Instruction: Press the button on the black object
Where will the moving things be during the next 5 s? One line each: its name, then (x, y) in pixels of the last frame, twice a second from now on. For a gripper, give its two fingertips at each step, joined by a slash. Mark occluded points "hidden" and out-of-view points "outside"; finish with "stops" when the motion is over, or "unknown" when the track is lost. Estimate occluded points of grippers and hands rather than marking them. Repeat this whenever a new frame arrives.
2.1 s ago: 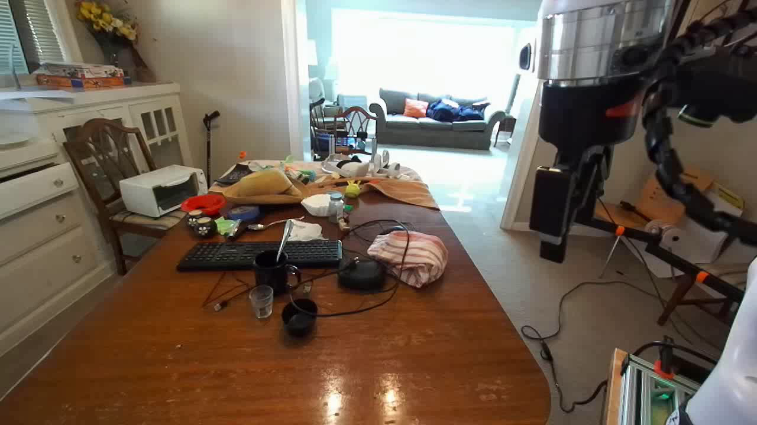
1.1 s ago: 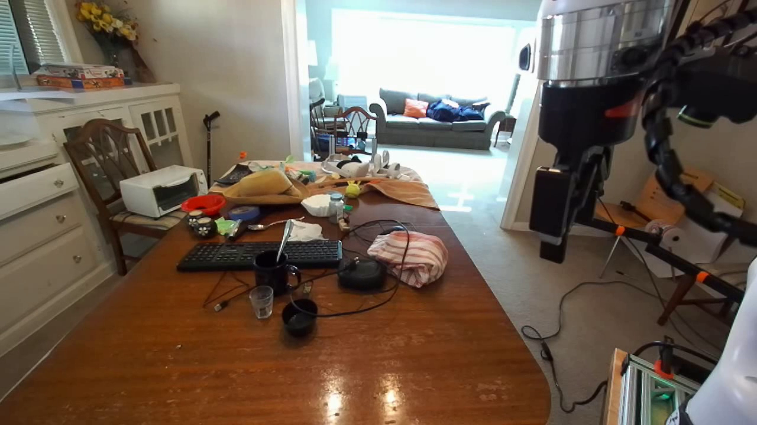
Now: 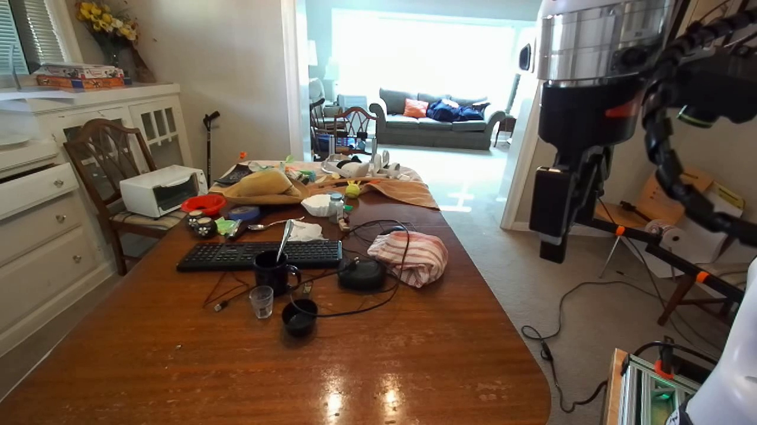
gripper: (579, 219)/(552, 255) (554, 210)/(523, 239) (488, 183)/(449, 193) (431, 181)/(411, 182) (414, 195)/(414, 195) (420, 216)/(420, 216) (418, 221)/(417, 221) (397, 233)/(397, 233) (387, 241)/(387, 241) (384, 249)/(383, 249) (385, 250)/(384, 250)

